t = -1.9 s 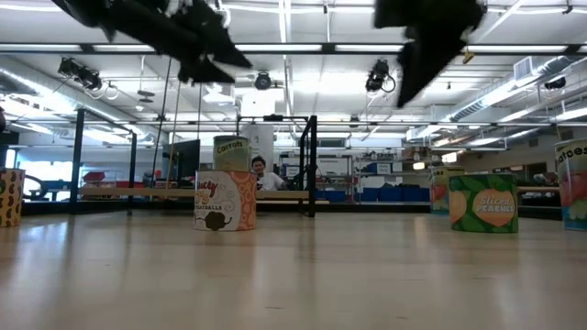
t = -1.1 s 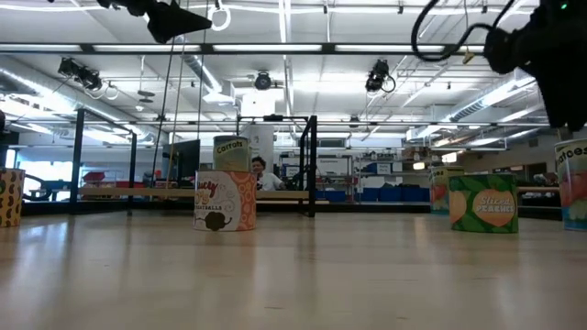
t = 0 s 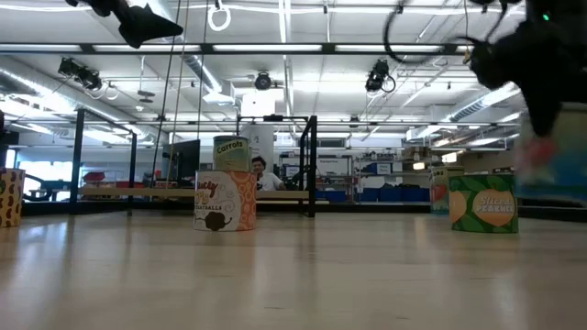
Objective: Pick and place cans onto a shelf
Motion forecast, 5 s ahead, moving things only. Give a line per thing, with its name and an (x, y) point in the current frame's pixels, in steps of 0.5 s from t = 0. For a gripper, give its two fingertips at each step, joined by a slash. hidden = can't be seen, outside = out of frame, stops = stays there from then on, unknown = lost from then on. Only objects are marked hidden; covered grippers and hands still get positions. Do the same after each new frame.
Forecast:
tomatoes can 1: (556, 153) (404, 112) (302, 96) (278, 120) (278, 132) (280, 171) (260, 183) (255, 184) (255, 184) (257, 184) (261, 183)
robot's left gripper: (180, 31)/outside (171, 24)/outside (168, 18)/outside (169, 24)/outside (163, 67)/(145, 38) (155, 61)/(123, 32) (178, 64)/(153, 40) (221, 113)/(220, 101) (248, 144)/(253, 135) (254, 156)/(264, 150) (263, 142)/(272, 134)
robot's right gripper: (539, 135)/(564, 146) (375, 81)/(387, 89) (296, 76)/(299, 82) (283, 112)/(279, 110) (285, 123)/(279, 121) (299, 165)/(286, 165) (286, 147)/(274, 150) (352, 95)/(343, 104) (378, 104)/(372, 114) (373, 107)/(367, 116) (372, 107)/(365, 116)

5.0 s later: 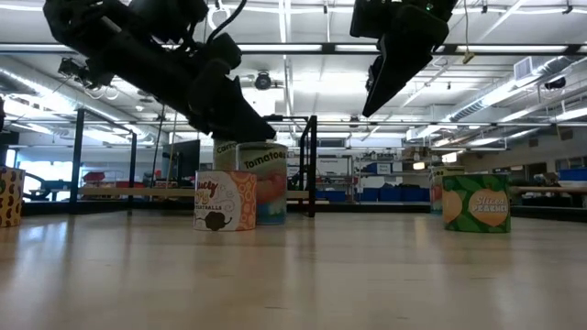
tomatoes can 1: (261, 183) (264, 183) (267, 182) (274, 154) (279, 129) (279, 140) (278, 157) (278, 167) stops
robot's left gripper: (263, 142)/(272, 134) (256, 158)/(266, 153) (263, 163)/(273, 156) (288, 114)/(294, 111) (277, 121)/(283, 120) (279, 128)/(287, 126) (277, 141)/(287, 140) (279, 152)/(289, 152) stops
robot's right gripper: (372, 107)/(365, 116) (370, 106)/(365, 116) (370, 106)/(365, 116) (371, 105)/(365, 115) (381, 97)/(371, 111) (368, 95)/(362, 109) (363, 93)/(358, 107) stops

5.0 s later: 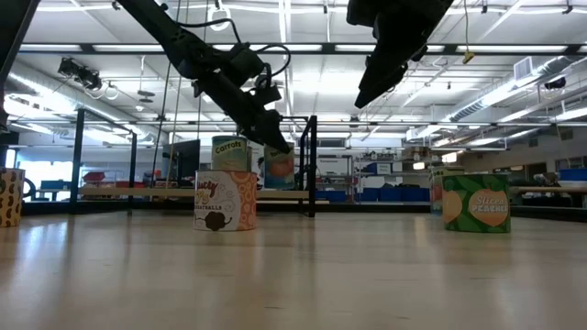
tomatoes can 2: (448, 191) (448, 191) (448, 191) (448, 191) (448, 191) (450, 191) (450, 191) (441, 190) (433, 190) (434, 190) (424, 190)
robot's left gripper: (276, 149)/(287, 150) (276, 149)/(287, 150) (275, 145)/(287, 149) (265, 101)/(274, 96) (233, 64)/(226, 39) (219, 65)/(199, 33) (209, 67)/(182, 31) (207, 72)/(182, 39) (207, 72)/(184, 40) stops
robot's right gripper: (361, 92)/(358, 107) (361, 91)/(358, 107) (361, 91)/(358, 107) (362, 92)/(370, 96) (417, 145)/(448, 141) (422, 165)/(456, 160) (428, 177)/(462, 171) (422, 175)/(447, 172) (411, 160)/(442, 158) (414, 174)/(450, 170) (404, 177)/(431, 177)

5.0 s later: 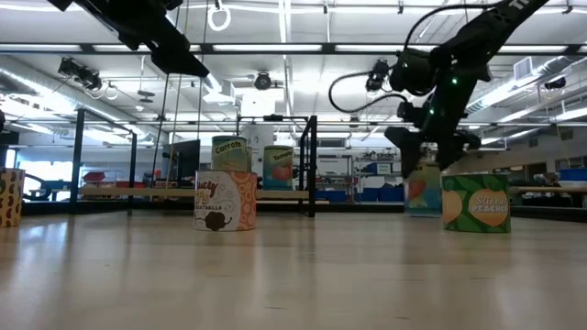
tomatoes can 2: (424, 190) (359, 87) (320, 110) (282, 134) (268, 147) (270, 154) (272, 160) stops
robot's left gripper: (204, 73)/(184, 44) (189, 43)/(170, 12) (187, 39)/(167, 7) (182, 44)/(163, 13) (181, 48)/(162, 18) (181, 48)/(162, 19) (181, 47)/(163, 19) (182, 49)/(165, 21) (185, 93)/(185, 84) (187, 132)/(196, 130) (200, 147)/(201, 147)
robot's right gripper: (404, 177)/(431, 177) (344, 72)/(363, 77) (264, 41)/(276, 48) (256, 117)/(262, 116) (258, 151)/(263, 145) (263, 154)/(268, 146) (263, 144)/(269, 136) (267, 145)/(273, 134) (272, 70)/(277, 68) (329, 15)/(334, 22) (334, 14)/(340, 21)

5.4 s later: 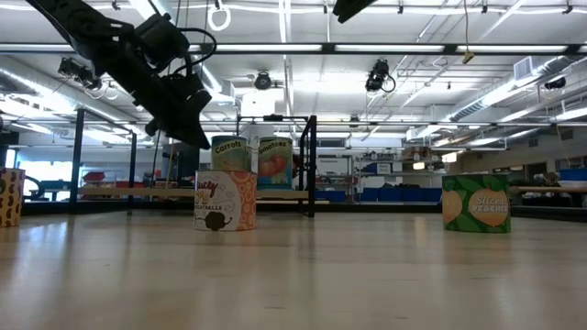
robot's left gripper: (207, 147)/(208, 147) (210, 145)/(211, 145) (212, 139)/(212, 139) (205, 152)/(205, 152) (217, 156)/(217, 156) (221, 155)/(222, 155) (208, 91)/(208, 90) (196, 22)/(196, 22) stops
robot's right gripper: (335, 14)/(340, 21) (335, 14)/(340, 21) (336, 13)/(341, 22) (335, 12)/(341, 22) (336, 11)/(341, 23) (336, 11)/(341, 23) (307, 3)/(312, 21) outside/(319, 1) outside/(317, 6) outside/(316, 5) outside

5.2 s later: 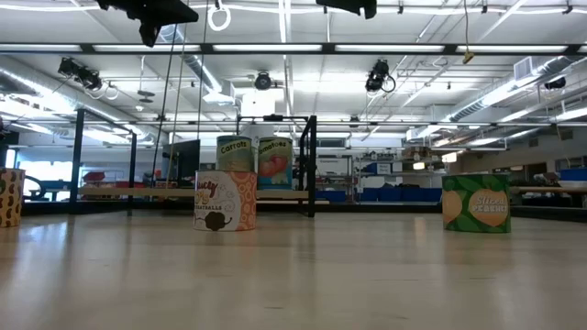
robot's left gripper: (197, 19)/(197, 19) (197, 19)/(197, 19) (197, 19)/(197, 19) (204, 7)/(204, 7) outside (170, 34)/(170, 34) (155, 96)/(153, 92) (198, 147)/(180, 133) (232, 178)/(213, 179) (239, 191)/(229, 190) (233, 168)/(226, 168)
robot's right gripper: outside outside outside outside outside outside (311, 0)/(322, 13) (317, 15)/(329, 23) stops

